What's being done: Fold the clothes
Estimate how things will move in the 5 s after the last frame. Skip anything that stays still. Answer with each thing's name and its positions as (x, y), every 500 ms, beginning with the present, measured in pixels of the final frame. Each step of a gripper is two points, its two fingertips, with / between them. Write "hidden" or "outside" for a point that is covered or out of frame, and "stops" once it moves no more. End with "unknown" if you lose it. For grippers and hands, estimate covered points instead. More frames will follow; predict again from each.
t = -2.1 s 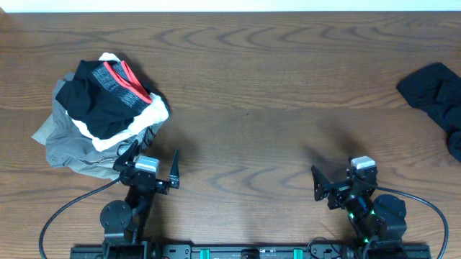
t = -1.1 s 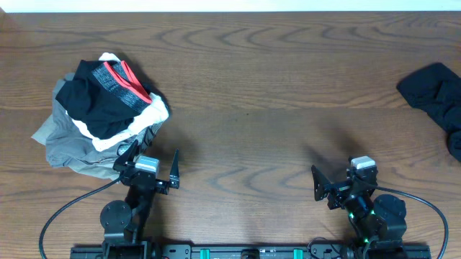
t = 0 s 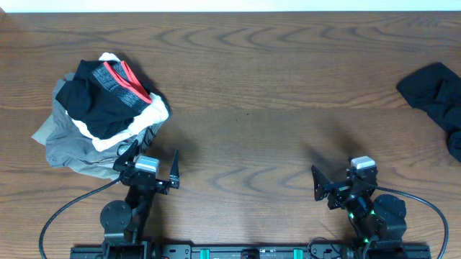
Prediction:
black t-shirt: (442, 103) (442, 103) (442, 103) (442, 103) (442, 103) (442, 103) (431, 97) (389, 76) (348, 55) (334, 45) (398, 70)
robot's left gripper: (139, 142)/(176, 151) (155, 143)/(189, 157) (161, 139)/(192, 150) (160, 104)/(191, 100) (186, 111)/(215, 110) (207, 116)/(236, 122) (206, 121)/(235, 126) (207, 120)/(235, 126) (208, 110)/(237, 117) stops
robot's right gripper: (313, 167)/(347, 159) (309, 165)/(341, 154) (305, 161)/(335, 149) (310, 108)/(344, 107) (383, 74)/(414, 89) (400, 80)/(423, 97) (400, 92)/(414, 102) (398, 92)/(398, 92) (357, 22)/(357, 22) outside outside

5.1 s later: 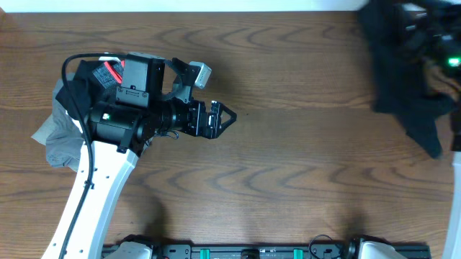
black t-shirt: (407, 73) (321, 108) (321, 108) (320, 108) (307, 108) (276, 112) (260, 111) (264, 103) (269, 95) (272, 121) (279, 122)
robot's left gripper: (206, 108)/(235, 117) (204, 107)/(233, 116) (225, 110)/(255, 121) (244, 121)/(247, 123) (217, 74)/(218, 74) (206, 67)/(207, 67) (189, 49)/(190, 49) (185, 50)/(186, 50) (169, 48)/(170, 48) (186, 66)/(187, 66) (183, 60)/(213, 66)
robot's right gripper: (378, 3)/(379, 3) (319, 38)/(341, 36) (320, 77)/(341, 81) (321, 82)/(343, 87) (329, 88)/(358, 94) (318, 119)/(343, 125) (313, 117)/(335, 124) (322, 107)/(332, 112) (366, 101)/(366, 101) (405, 116)/(405, 116) (392, 102)/(392, 102)

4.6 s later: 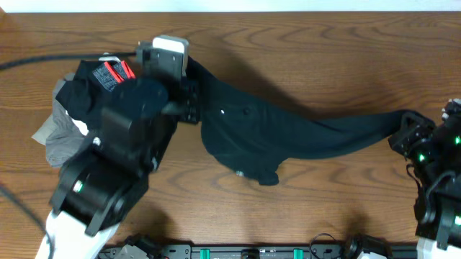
black t-shirt: (272, 127) (281, 120) (281, 121) (281, 121) (281, 118) (270, 120) (268, 121) (266, 120) (290, 112) (290, 113) (282, 131)
robot's left gripper: (182, 61)/(183, 62) (188, 70)/(219, 77) (229, 134)/(254, 146) (249, 158)/(261, 163) (245, 132)/(246, 132) (211, 105)/(211, 105) (206, 102)/(207, 102) (205, 101)/(206, 101) (199, 86)/(200, 86) (187, 74)/(188, 75) (168, 97)/(169, 98)
robot's right gripper: (406, 114)/(406, 114) (387, 105)/(387, 105) (371, 105)/(391, 121) (370, 108)/(391, 124) (369, 111)/(389, 127) (355, 122)/(371, 133) (334, 148)/(353, 160) (339, 147)/(339, 147) (386, 98)/(386, 98) (415, 95)/(415, 95) (437, 92)/(437, 92)

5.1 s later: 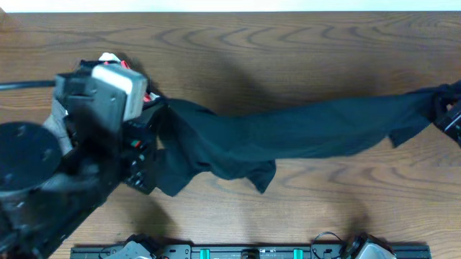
black t-shirt: (281, 135) (301, 127) (314, 121) (315, 119) (317, 117) (317, 117) (290, 121) stops
robot's left gripper: (163, 102)/(165, 103) (181, 72)/(183, 72) (216, 1)/(233, 6) (200, 56)/(221, 62) (237, 104)/(241, 105) (238, 130)/(239, 130) (188, 114)/(189, 114) (199, 87)/(210, 90) (218, 98)/(224, 100) stops
robot's right gripper: (438, 98)/(438, 98) (449, 111)/(449, 111) (429, 53)/(438, 64) (401, 89)/(416, 104) (370, 102)/(384, 111) (369, 103)/(382, 112) (368, 100)/(384, 111) (376, 106)/(383, 111) (374, 132)/(386, 142) (374, 151)/(386, 160) (377, 157)/(377, 157)

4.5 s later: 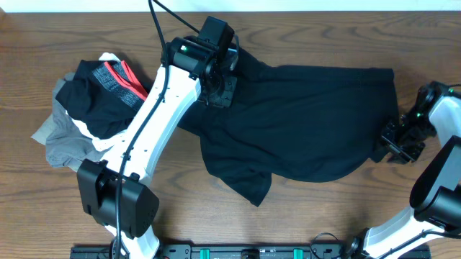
black t-shirt: (290, 121) (293, 123) (296, 125) (298, 126) (296, 125) stops
robot's left gripper: (217, 98)/(225, 99) (217, 97)/(225, 99) (217, 97)/(226, 99) (212, 107)/(222, 110) (223, 130)/(230, 133) (219, 137)/(227, 140) (244, 186)/(262, 195) (249, 205)/(268, 212) (255, 202)/(265, 206) (252, 197)/(265, 199) (241, 197)/(242, 197)
robot's right gripper: (374, 151)/(386, 160) (377, 157)/(377, 157) (426, 134)/(440, 145) (404, 154)/(422, 169) (380, 179)/(395, 195) (387, 171)/(392, 178) (380, 168)/(383, 173) stops

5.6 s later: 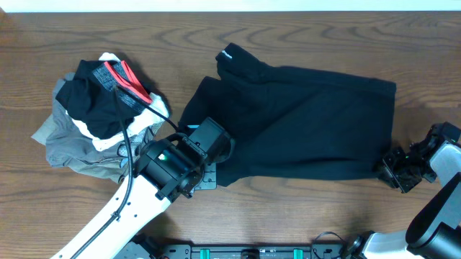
black t-shirt: (291, 121) (288, 123) (287, 126) (286, 129) (285, 129) (279, 128) (277, 128) (277, 128) (280, 129) (287, 132) (294, 135)
robot's left gripper: (196, 174)/(197, 174) (194, 170)/(195, 170) (193, 168)/(194, 168) (183, 162)/(184, 162) (204, 137)/(205, 138) (172, 92)/(199, 97) (178, 130)/(209, 136) (202, 156)/(205, 156) (194, 142)/(195, 142) (189, 143)/(190, 144) (202, 142)/(218, 144)
robot's right gripper: (375, 170)/(379, 177) (377, 174)/(381, 180) (405, 163)/(405, 163) (429, 158)/(429, 158) (420, 129)/(420, 129) (394, 115)/(399, 122) (388, 137)/(402, 153) (381, 150)/(395, 166) (389, 153)/(398, 164) (401, 167)/(401, 167) (417, 164)/(417, 164)

